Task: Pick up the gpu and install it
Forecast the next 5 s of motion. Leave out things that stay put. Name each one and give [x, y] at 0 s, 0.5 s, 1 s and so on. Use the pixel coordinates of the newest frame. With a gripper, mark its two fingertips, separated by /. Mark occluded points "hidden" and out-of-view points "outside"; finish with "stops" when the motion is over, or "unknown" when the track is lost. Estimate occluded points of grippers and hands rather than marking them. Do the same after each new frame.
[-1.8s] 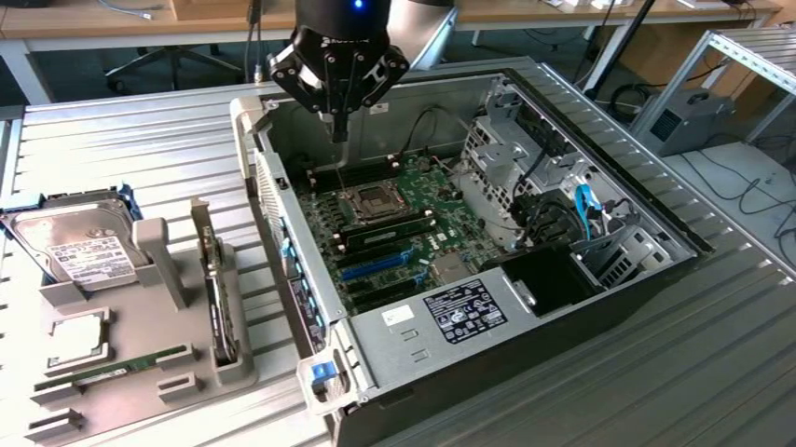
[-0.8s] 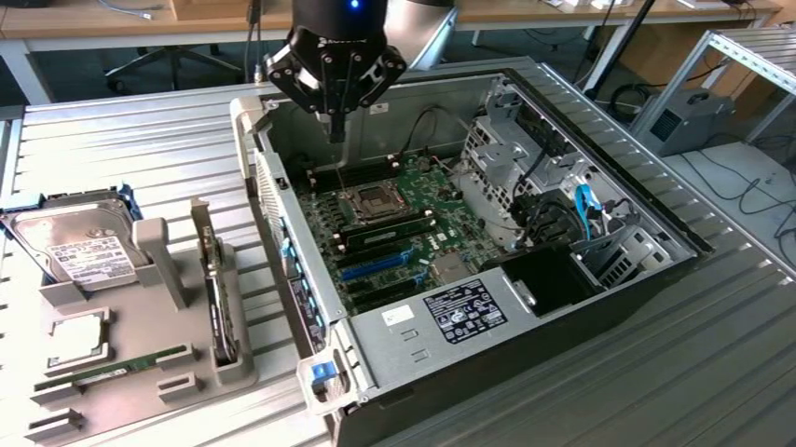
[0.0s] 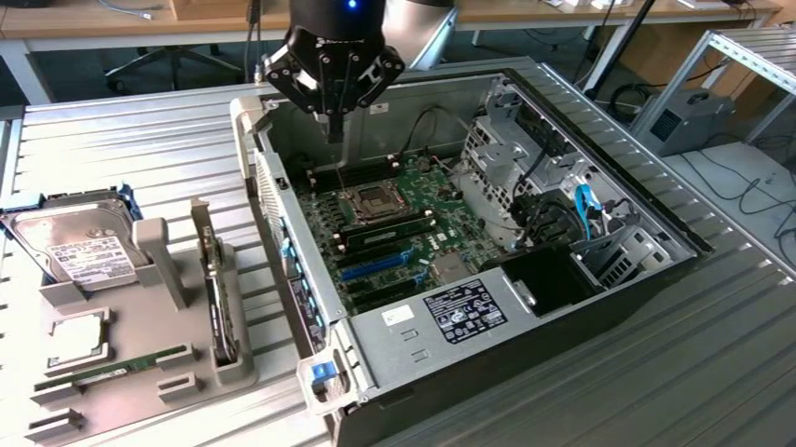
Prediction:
gripper: [334, 137]/[334, 137] [333, 137]/[333, 137] [332, 137]/[332, 137] [332, 137]/[331, 137] [327, 138]/[326, 138] [322, 139]/[322, 139] [319, 139]/[319, 139] [318, 140]/[317, 140] stops

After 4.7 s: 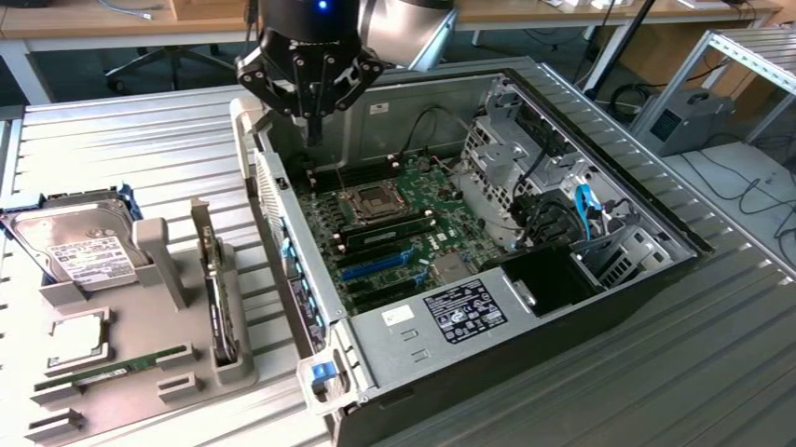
gripper: [314, 140]/[314, 140] [312, 141]/[312, 141] [311, 141]/[311, 141] [310, 141]/[309, 141] [307, 142]/[306, 142] [304, 142]/[304, 142] [302, 142]/[301, 143] stops

